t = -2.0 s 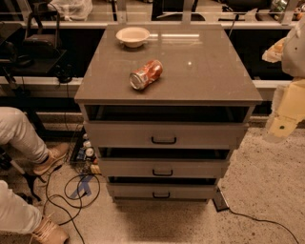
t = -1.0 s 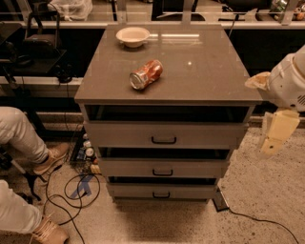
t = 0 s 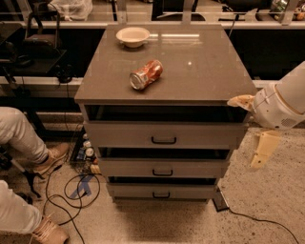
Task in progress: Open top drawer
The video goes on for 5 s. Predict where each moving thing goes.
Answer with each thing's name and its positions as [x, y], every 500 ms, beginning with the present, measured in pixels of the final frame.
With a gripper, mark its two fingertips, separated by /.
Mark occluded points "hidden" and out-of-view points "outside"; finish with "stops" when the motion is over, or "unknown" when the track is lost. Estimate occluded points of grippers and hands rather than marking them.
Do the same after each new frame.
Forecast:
gray drawer with black handle: [165, 127] [165, 127] [165, 127] [165, 127] [165, 127] [165, 127] [165, 127] [165, 127] [166, 130] [166, 135] [166, 138]
robot gripper with yellow fingers: [228, 103]/[254, 169] [222, 107]/[250, 169] [220, 110]/[249, 167] [218, 116]/[242, 172] [214, 116]/[233, 170] [210, 114]/[225, 166] [207, 112]/[218, 161] [205, 119]/[211, 154] [207, 127]/[211, 150] [210, 136]/[214, 151] [213, 142]/[218, 157]

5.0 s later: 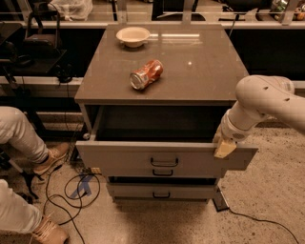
gray drawer with black handle: [166, 138] [166, 138] [166, 138] [166, 138] [166, 138] [166, 140] [167, 145] [167, 151] stops
robot gripper with yellow fingers: [213, 142]/[218, 157] [213, 143]/[218, 158] [214, 136]/[220, 165] [216, 130]/[224, 174] [218, 136]/[230, 181] [220, 143]/[233, 183] [223, 155]/[232, 175] [227, 166]/[236, 184] [227, 165]/[236, 183] [227, 162]/[238, 187] [226, 152]/[246, 198]

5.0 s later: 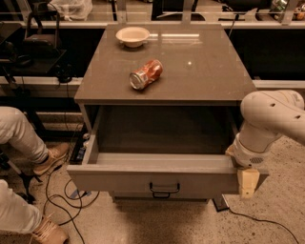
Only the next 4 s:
gray drawer with black handle: [167, 151] [167, 151] [167, 154] [168, 159] stops
robot gripper with yellow fingers: [226, 152]/[246, 198] [231, 160]/[252, 206] [236, 170]/[254, 207] [239, 181]/[252, 206] [240, 183]/[251, 203] [240, 183]/[251, 203] [241, 183]/[252, 203] [241, 168]/[264, 217] [252, 153]/[279, 221]

